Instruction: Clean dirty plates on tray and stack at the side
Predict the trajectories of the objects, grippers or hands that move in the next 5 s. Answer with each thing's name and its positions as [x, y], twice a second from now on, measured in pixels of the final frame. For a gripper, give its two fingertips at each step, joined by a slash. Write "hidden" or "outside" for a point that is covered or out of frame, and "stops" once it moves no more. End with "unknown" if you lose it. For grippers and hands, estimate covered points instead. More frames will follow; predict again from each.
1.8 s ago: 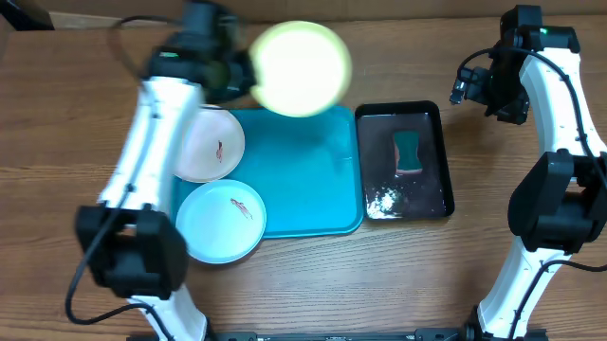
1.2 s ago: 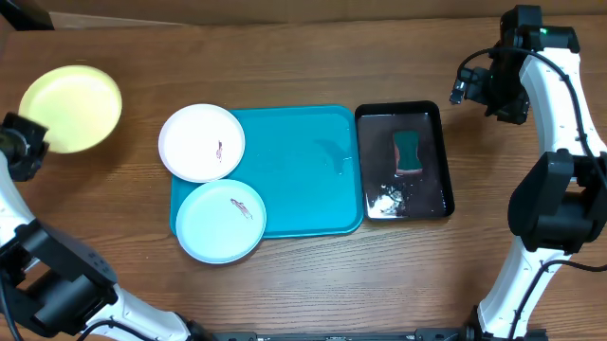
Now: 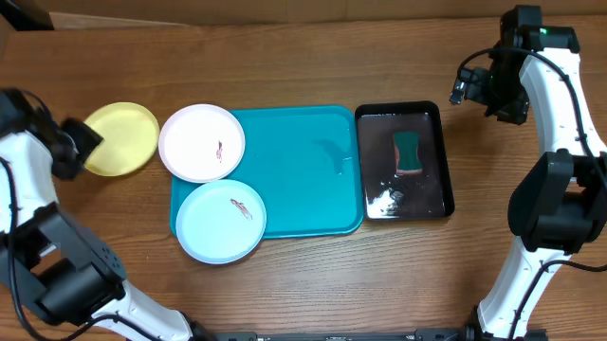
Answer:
light blue plate: [221, 221] [221, 221] [221, 221] [221, 221] [221, 221] [224, 221] [258, 215] [290, 192] [292, 182] [295, 173] [297, 168]
robot's left gripper: [84, 158]/[99, 138] [143, 161]/[169, 145] [171, 225]/[196, 214] [172, 248]/[187, 237] [177, 249]/[183, 246] [183, 251]/[183, 250] [216, 234]/[216, 234] [249, 196]/[249, 196] [250, 171]/[250, 171] [256, 176]/[256, 176] [255, 167]/[256, 167]

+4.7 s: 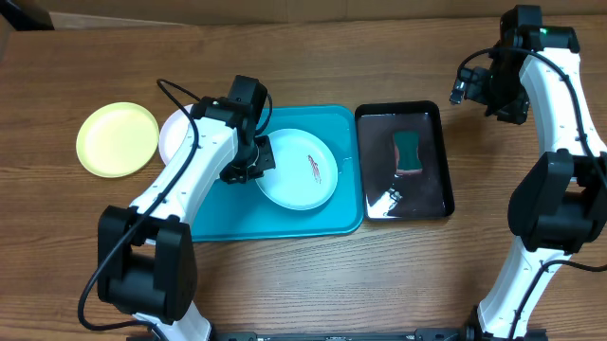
robot's right gripper: [453, 112]/[497, 124] [453, 112]/[497, 124] [453, 112]/[497, 124] [453, 112]/[497, 124] [453, 109]/[497, 121] [423, 112]/[449, 121] [399, 152]/[429, 151] [402, 175]/[416, 174] [398, 169]/[411, 169] [397, 157]/[405, 157] [386, 146]/[410, 146]

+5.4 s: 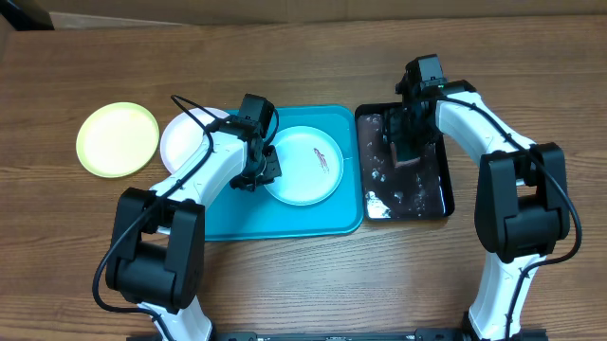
green sponge: [404, 145] [408, 152] [411, 160] [412, 162] [413, 163] [412, 162] [410, 156] [408, 151] [403, 153] stops
robot's right gripper: [385, 143]/[410, 142] [390, 148]/[409, 147] [395, 159]/[421, 157] [398, 165]/[422, 163] [400, 172]/[419, 169] [407, 170]/[412, 169] [406, 158]/[406, 158] [404, 154]/[406, 154] [402, 155]/[403, 155] stops

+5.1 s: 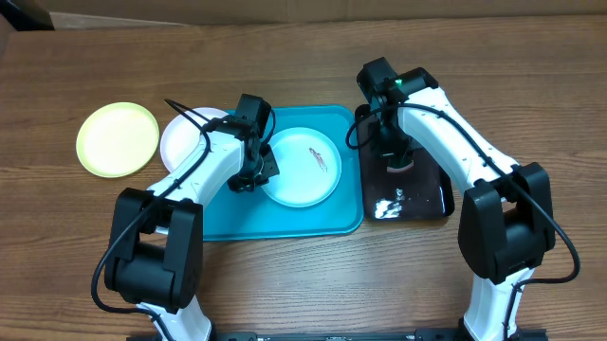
green sponge: [399, 154] [401, 151] [393, 143] [377, 131] hidden hidden hidden hidden hidden [309, 175] [321, 160]
robot's right gripper: [399, 157]/[399, 157] [400, 157]/[400, 157] [402, 166]/[402, 166] [375, 131]/[376, 131] [320, 147]/[320, 147] [331, 153]/[332, 152] [333, 163]/[333, 163] [327, 170]/[327, 169] [315, 174]/[316, 174] [294, 174]/[294, 174] [321, 171]/[321, 171]

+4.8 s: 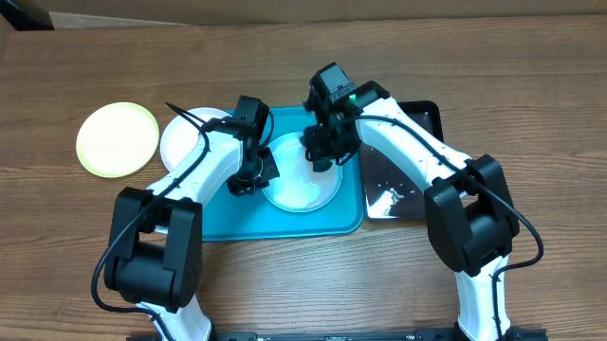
light blue plate: [301, 171] [301, 171] [301, 172] [301, 172] [302, 171] [302, 171] [302, 171] [302, 171] [305, 168] [308, 163] [309, 159]
green sponge: [321, 155] [322, 170] [303, 179] [365, 157] [406, 166] [411, 166] stops
robot's left gripper: [259, 186]/[259, 186] [259, 186]/[260, 185] [259, 186]/[259, 186] [260, 185]/[260, 185] [255, 188]/[266, 183] [254, 188]/[267, 183] [261, 192]/[271, 188] [256, 178]/[270, 172] [267, 177]/[267, 177] [266, 177]/[267, 177] [268, 144]/[268, 144]
robot's right gripper: [317, 161]/[317, 161] [319, 177]/[319, 177] [292, 193]/[292, 193] [359, 150]/[360, 150] [411, 166]/[413, 166] [408, 145]/[439, 147] [455, 131]/[499, 144] [455, 122]/[499, 135] stops

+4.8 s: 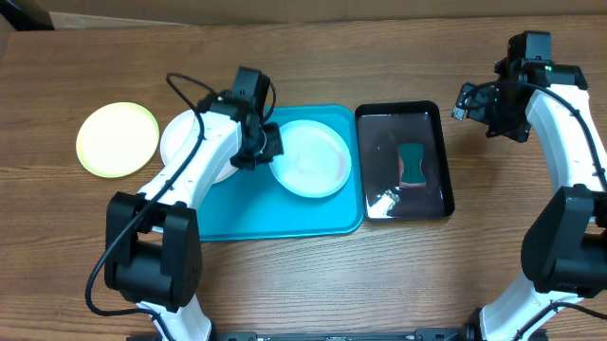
light blue plate: [309, 159] [309, 158] [308, 156] [309, 156] [309, 157] [313, 158] [338, 138] [363, 121] [386, 113] [389, 108] [385, 106]
robot's left gripper: [267, 158]/[267, 158] [270, 130]/[270, 130] [255, 154]/[272, 151] [259, 170]/[273, 167] [267, 169]/[269, 168] [264, 161]/[264, 161] [272, 128]/[272, 128] [319, 120]/[319, 120] [347, 108]/[347, 108] [359, 103]/[359, 104] [359, 102]/[359, 102]

